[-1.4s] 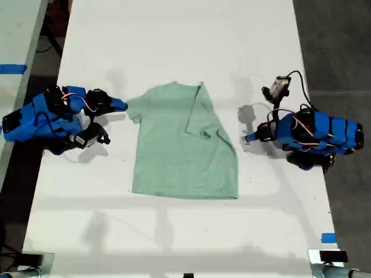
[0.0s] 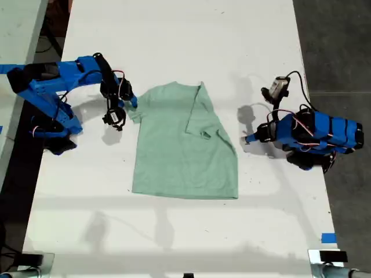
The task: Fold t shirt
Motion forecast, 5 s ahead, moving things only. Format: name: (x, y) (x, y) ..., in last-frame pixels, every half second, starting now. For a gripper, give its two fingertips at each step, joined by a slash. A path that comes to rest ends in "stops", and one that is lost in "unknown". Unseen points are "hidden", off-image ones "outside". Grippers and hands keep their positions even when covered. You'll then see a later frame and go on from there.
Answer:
robot's left gripper: (132, 99)/(139, 99) (130, 100)/(137, 99) (131, 103)/(131, 103) (152, 89)/(153, 89) (177, 114)/(178, 115) (158, 88)/(160, 88) (130, 116)/(130, 116) (129, 121)/(131, 120) (130, 120)/(131, 119) (130, 120)/(131, 119) (129, 115)/(131, 114)

